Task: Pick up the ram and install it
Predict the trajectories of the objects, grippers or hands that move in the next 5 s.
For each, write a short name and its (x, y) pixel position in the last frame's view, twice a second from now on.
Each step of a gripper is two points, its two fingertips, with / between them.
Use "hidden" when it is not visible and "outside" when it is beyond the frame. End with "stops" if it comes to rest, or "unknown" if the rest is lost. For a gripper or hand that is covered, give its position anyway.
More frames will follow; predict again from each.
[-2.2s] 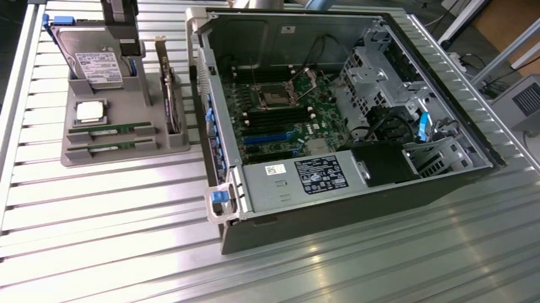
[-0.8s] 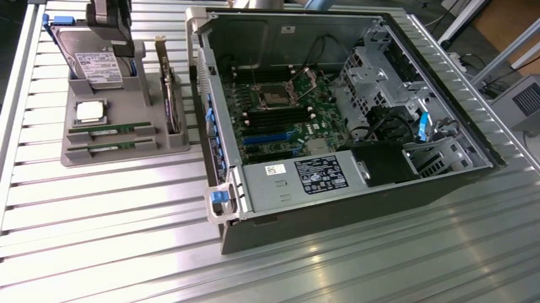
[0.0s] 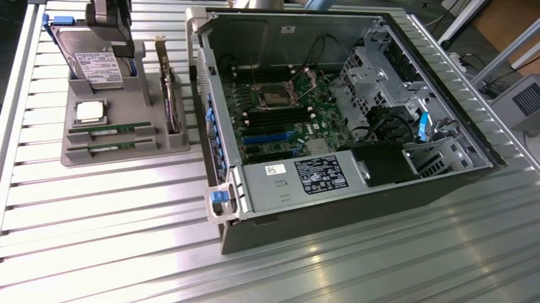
gripper: (126, 52)/(126, 52) (126, 45)/(125, 59) (127, 46)/(125, 60) (127, 48)/(126, 62) (128, 50)/(126, 64) (128, 52)/(127, 65) (129, 54)/(127, 67) (129, 55)/(128, 69) stops

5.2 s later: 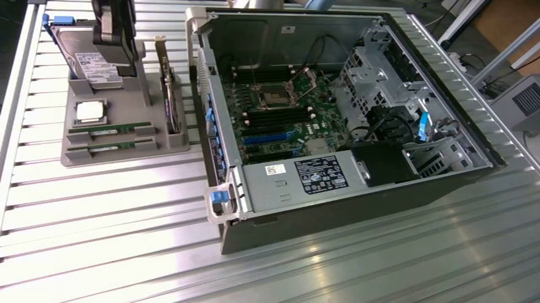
gripper: (130, 59)/(129, 73) (131, 61)/(129, 74) (131, 62)/(130, 76) (131, 63)/(130, 77) (132, 65)/(130, 78) (132, 66)/(131, 80) (133, 68)/(131, 81) stops

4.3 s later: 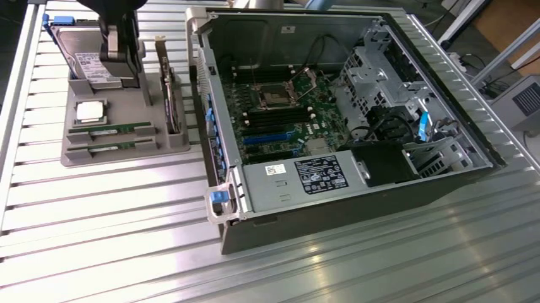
gripper: (133, 70)/(132, 84) (134, 71)/(132, 85) (134, 73)/(133, 86) (134, 74)/(133, 87) (135, 75)/(133, 88) (135, 76)/(134, 90) (135, 78)/(134, 91) (136, 79)/(134, 92) stops

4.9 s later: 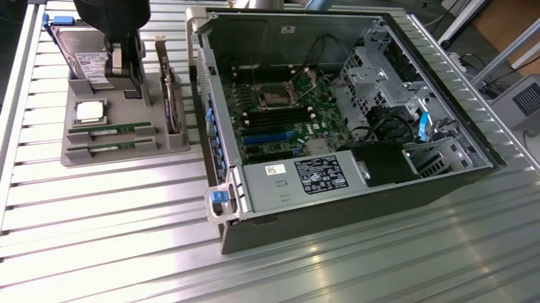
gripper: (136, 82)/(134, 95) (135, 83)/(134, 96) (136, 85)/(135, 98) (136, 87)/(135, 100) (136, 89)/(135, 102) (137, 91)/(135, 104) (136, 93)/(135, 105) (134, 94)/(133, 107) (133, 96)/(131, 108) stops

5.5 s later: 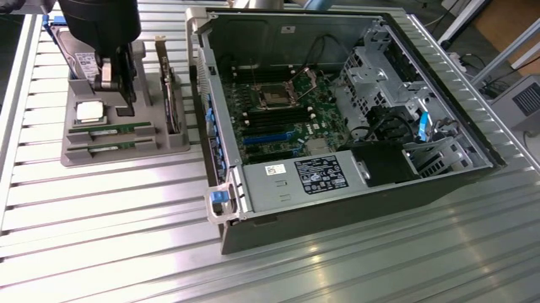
gripper: (129, 100)/(127, 113) (128, 102)/(126, 114) (126, 103)/(125, 115) (124, 104)/(122, 116) (123, 105)/(120, 118) (121, 106)/(119, 118) (120, 107)/(118, 119) (119, 108)/(117, 120) (119, 109)/(117, 121) (119, 110)/(117, 122) (118, 103)/(116, 116)

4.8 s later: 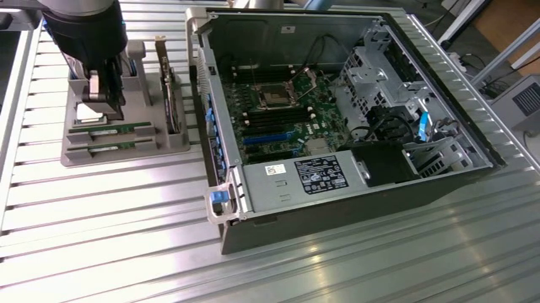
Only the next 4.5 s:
gripper: (119, 107)/(117, 119) (117, 103)/(116, 116) (115, 104)/(115, 117) (113, 106)/(113, 119) (112, 108)/(112, 121) (113, 110)/(112, 123) (113, 111)/(113, 124) (113, 113)/(112, 126) stops

